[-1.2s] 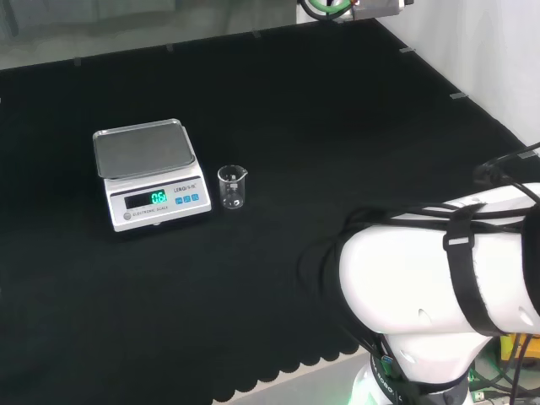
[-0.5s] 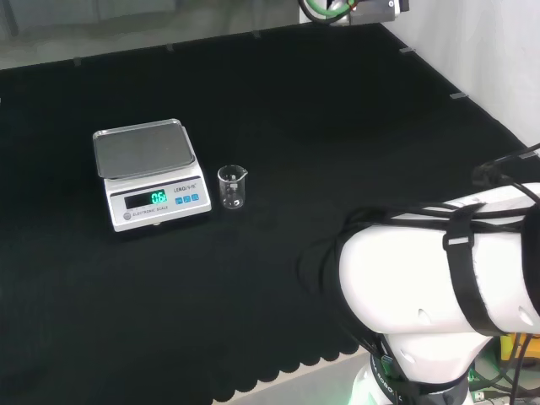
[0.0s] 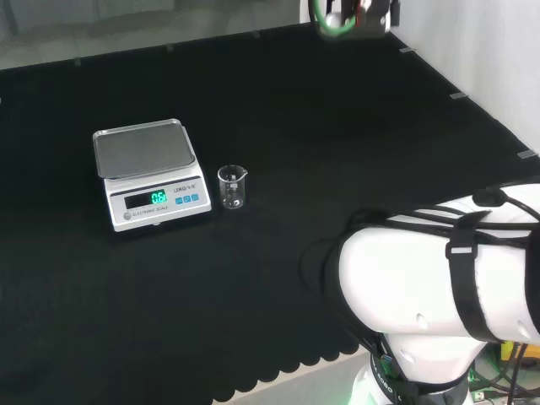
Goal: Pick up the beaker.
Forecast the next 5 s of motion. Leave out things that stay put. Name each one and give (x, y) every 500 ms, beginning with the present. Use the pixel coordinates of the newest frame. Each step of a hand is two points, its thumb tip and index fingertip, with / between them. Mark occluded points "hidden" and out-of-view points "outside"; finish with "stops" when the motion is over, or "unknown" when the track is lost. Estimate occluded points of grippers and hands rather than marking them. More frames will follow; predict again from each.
white robot hand: outside (234, 49)/(277, 17) (218, 78)/(254, 41) (219, 94)/(253, 59) (224, 111)/(258, 79) (220, 127)/(253, 94) (214, 140)/(247, 105) (210, 157)/(241, 119) (208, 171)/(235, 133) (204, 186)/(230, 149) (206, 191)/(227, 152)

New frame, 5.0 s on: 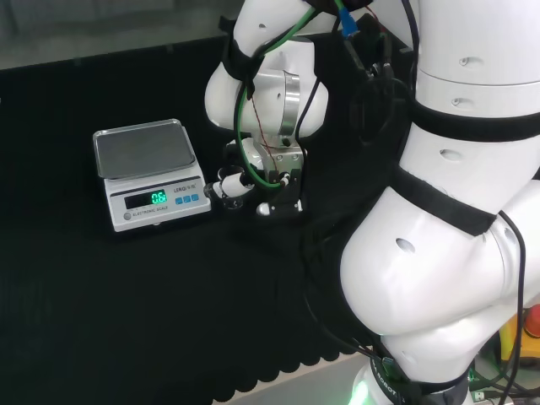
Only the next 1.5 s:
white robot hand: (206, 191)/(227, 152) (219, 197)/(233, 163) stops

